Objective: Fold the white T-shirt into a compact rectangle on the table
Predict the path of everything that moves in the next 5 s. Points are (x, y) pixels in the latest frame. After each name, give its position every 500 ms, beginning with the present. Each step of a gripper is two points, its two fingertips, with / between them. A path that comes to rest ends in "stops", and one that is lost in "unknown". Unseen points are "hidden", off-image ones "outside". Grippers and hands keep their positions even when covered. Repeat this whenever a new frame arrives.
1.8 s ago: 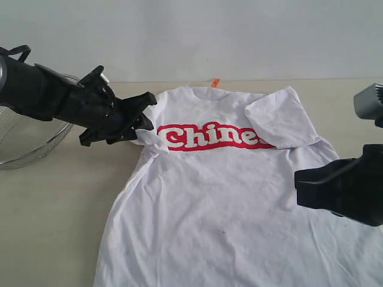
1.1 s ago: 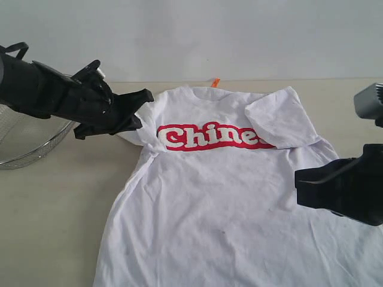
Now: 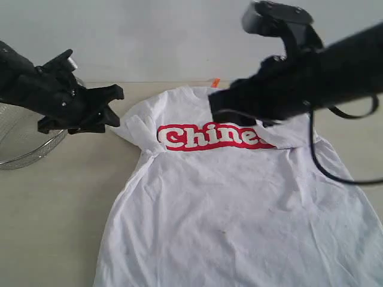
robot's left gripper: (105, 129)/(120, 122) (62, 113)/(76, 109) (50, 129)/(65, 125) (49, 129)/(64, 125) (49, 129)/(64, 125) stops
robot's right gripper: (211, 117)/(231, 115) (155, 111)/(172, 105) (124, 123)/(139, 116) (128, 139)/(142, 129) (127, 136)/(141, 126) (126, 151)/(145, 136) (133, 144)/(140, 138) (140, 135)/(140, 135) (151, 118)/(152, 118) (169, 100)/(169, 100) (126, 130)/(148, 117)

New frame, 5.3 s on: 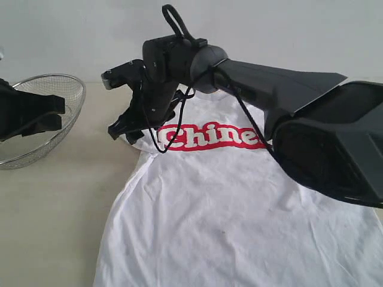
robot's right gripper: (128, 140)/(151, 128) (142, 138)/(146, 136) (152, 122)/(156, 121) (163, 117)/(163, 117) (187, 116)/(187, 116) (152, 89)/(158, 88) (127, 121)/(164, 111) (142, 133)/(169, 122) (144, 135)/(163, 128) (156, 125)/(156, 125) (179, 109)/(179, 109)

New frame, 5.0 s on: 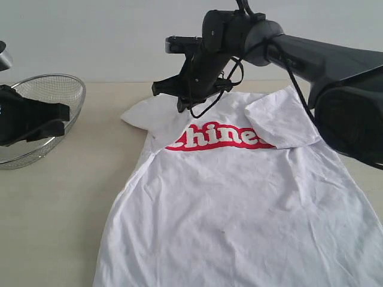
white T-shirt with red lettering: (235, 202) (236, 202) (236, 202) (236, 202) (236, 202) (236, 202) (236, 202) (235, 202) (235, 202) (231, 202) (226, 202)
robot's left gripper: (50, 132)/(65, 130) (51, 135)/(66, 133) (72, 129)/(84, 126) (130, 140)/(138, 139) (150, 139)/(155, 138) (151, 146)/(153, 146) (150, 152)/(152, 152) (138, 154)/(140, 154) (140, 139)/(142, 139) (149, 157)/(151, 157) (134, 160)/(136, 160)
robot's right gripper: (179, 109)/(179, 109) (187, 116)/(187, 116) (181, 119)/(200, 119) (208, 98)/(208, 98) (203, 96)/(203, 96) (194, 94)/(195, 94) stops

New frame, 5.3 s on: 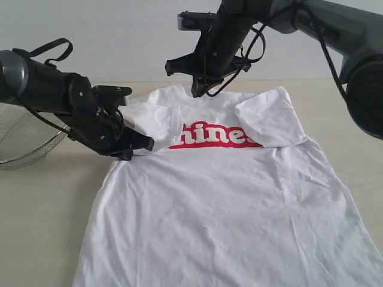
robot's left gripper: (126, 157)/(128, 157) (121, 154)/(123, 155) (137, 157)/(139, 157) (122, 156)/(124, 157) (105, 156)/(107, 156) (108, 150)/(110, 150) (126, 163)/(128, 163) (122, 160)/(124, 160) (112, 157)/(114, 157) (101, 158)/(103, 158) (119, 86)/(121, 86)
robot's right gripper: (194, 94)/(194, 94) (202, 133)/(202, 133) (200, 136)/(200, 136) (200, 137)/(200, 137) (200, 137)/(200, 137) (200, 137)/(200, 137) (199, 136)/(199, 136) stops

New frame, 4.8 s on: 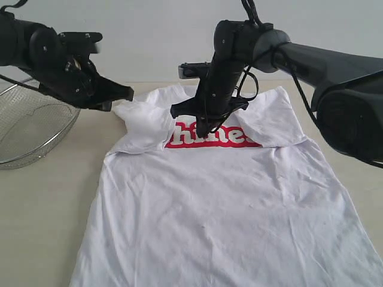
robot's left gripper: (106, 109)/(108, 109) (125, 92)/(127, 92) (119, 105)/(121, 105) (119, 110)/(120, 110) (113, 109)/(115, 109) (114, 111)/(115, 111) (112, 93)/(114, 94) (117, 114)/(119, 115) (121, 104)/(122, 104) (124, 113)/(125, 113) (119, 119)/(121, 119)
robot's right gripper: (198, 135)/(199, 135) (192, 132)/(192, 132) (191, 130)/(191, 130) (191, 129)/(191, 129) (193, 133)/(193, 133) (165, 124)/(166, 124) (164, 174)/(165, 174) (150, 197)/(150, 197) (150, 202)/(150, 202) (151, 202)/(151, 202) (150, 197)/(150, 197)

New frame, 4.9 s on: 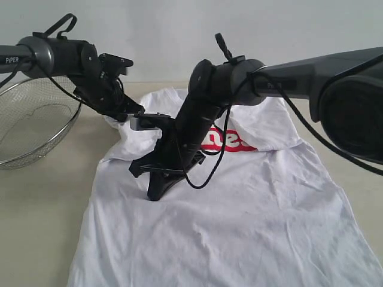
robot's left gripper: (120, 118)/(122, 119) (117, 110)/(119, 110) (119, 104)/(120, 105) (115, 116)/(117, 116) (115, 135)/(117, 135) (112, 120)/(114, 120) (117, 142)/(119, 142) (117, 146)/(119, 146) (122, 114)/(124, 114) (115, 78)/(117, 78) (93, 133)/(95, 133)
robot's right gripper: (150, 200)/(150, 200) (151, 197)/(151, 197) (150, 194)/(150, 194) (149, 190)/(149, 190) (148, 185)/(148, 185) (146, 178)/(146, 178) (146, 179)/(146, 178) (146, 179)/(146, 179) (161, 118)/(161, 118) (204, 111)/(204, 111) (253, 124)/(253, 124)

